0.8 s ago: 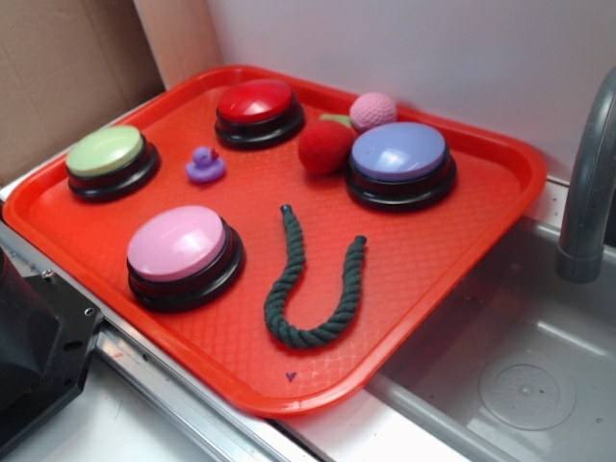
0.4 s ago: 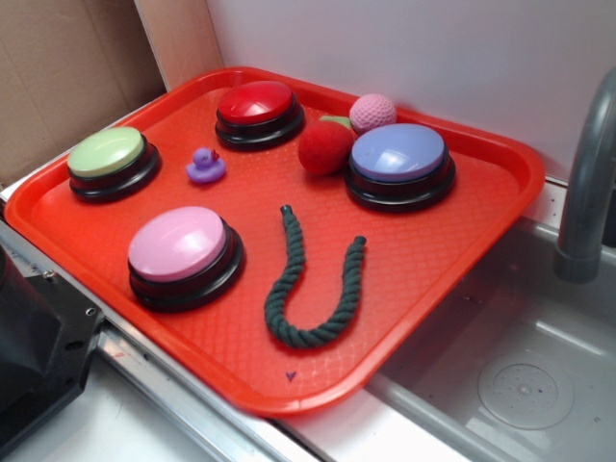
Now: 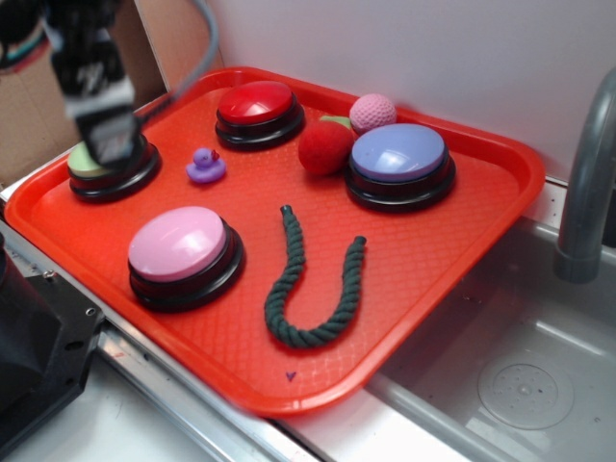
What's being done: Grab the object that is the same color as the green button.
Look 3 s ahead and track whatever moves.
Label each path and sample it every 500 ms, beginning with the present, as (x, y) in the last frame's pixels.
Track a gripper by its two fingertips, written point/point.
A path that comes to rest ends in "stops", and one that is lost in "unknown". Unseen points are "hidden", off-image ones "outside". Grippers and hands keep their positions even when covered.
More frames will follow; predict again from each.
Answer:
dark green rope: (314, 289) (314, 289) (314, 289) (314, 289) (281, 254) (240, 210) (199, 167)
black robot gripper: outside (192, 149)/(245, 164) (252, 206)/(311, 220) (314, 251)/(365, 262) (291, 214)/(330, 223) (248, 161)/(278, 169) (206, 108)/(227, 114)

